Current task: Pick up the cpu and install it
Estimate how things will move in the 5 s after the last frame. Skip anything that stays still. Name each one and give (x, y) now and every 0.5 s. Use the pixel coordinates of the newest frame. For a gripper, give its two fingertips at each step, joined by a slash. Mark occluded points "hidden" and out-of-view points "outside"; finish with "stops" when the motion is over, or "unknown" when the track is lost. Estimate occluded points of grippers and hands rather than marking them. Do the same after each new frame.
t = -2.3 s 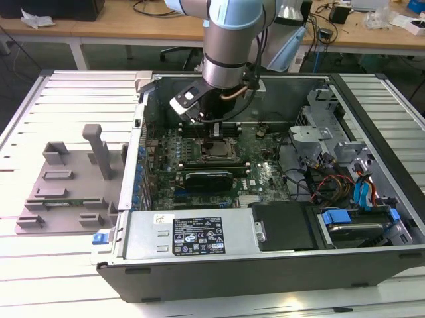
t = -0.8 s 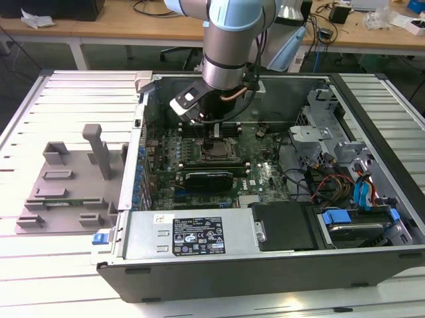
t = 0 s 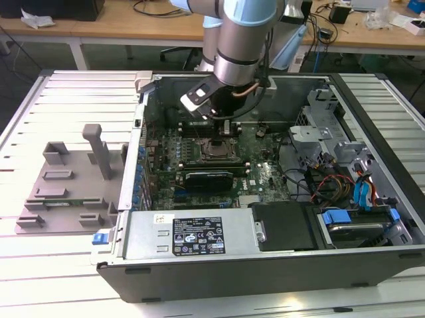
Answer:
gripper: (215, 146)/(215, 145) (221, 144)/(221, 144) (222, 137)/(222, 136) (223, 129)/(223, 128) (223, 128)/(223, 127) (223, 128)/(223, 127) (223, 127)/(223, 127) (224, 128)/(224, 128) stops

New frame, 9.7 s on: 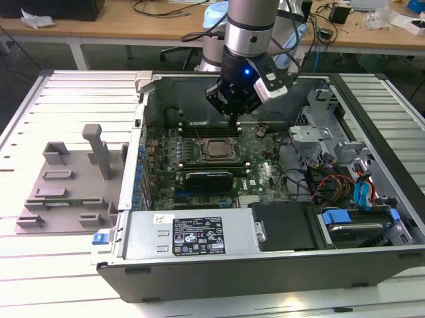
metal CPU socket locking lever: (197, 133) (197, 133) (197, 133) (197, 133) (197, 133) (197, 133) (197, 133) (197, 133) (204, 133) (212, 133) (213, 133)
gripper: (231, 127)/(230, 127) (230, 129)/(230, 129) (222, 129)/(221, 129) (210, 128)/(209, 128) (196, 127)/(196, 127) (186, 126)/(186, 126) (182, 122)/(182, 122) (187, 123)/(187, 123) (197, 123)/(197, 123) (206, 124)/(205, 124) (207, 124)/(206, 124)

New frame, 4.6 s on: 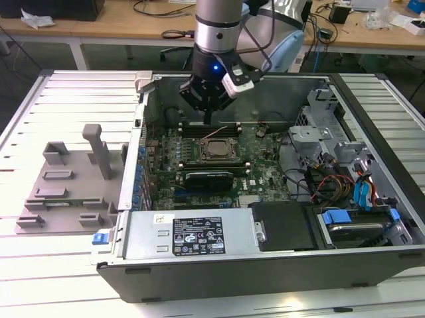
gripper: (206, 124)/(206, 124) (207, 124)/(206, 124) (207, 127)/(206, 127) (206, 130)/(206, 130) (207, 131)/(206, 131) (209, 133)/(208, 133) (211, 134)/(210, 134) (215, 136)/(215, 136) (219, 138)/(219, 138) stops

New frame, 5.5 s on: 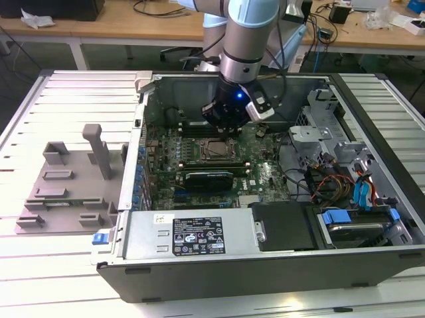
gripper: (223, 139)/(223, 139) (224, 137)/(223, 137) (224, 136)/(224, 136) (225, 143)/(225, 143) (226, 147)/(226, 147) (228, 133)/(228, 133) (229, 129)/(228, 129) (229, 129)/(228, 129) (229, 129)/(228, 129) (229, 130)/(229, 130) (230, 137)/(230, 137)

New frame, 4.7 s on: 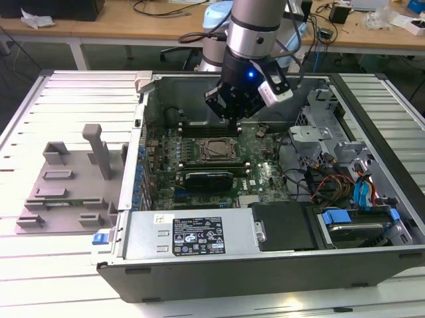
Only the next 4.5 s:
gripper: (229, 132)/(229, 132) (231, 139)/(230, 139) (230, 140)/(230, 140) (230, 142)/(230, 142) (230, 141)/(229, 141) (227, 152)/(226, 152) (216, 154)/(216, 154) (210, 158)/(209, 158) (207, 162)/(207, 162) (203, 160)/(203, 160)

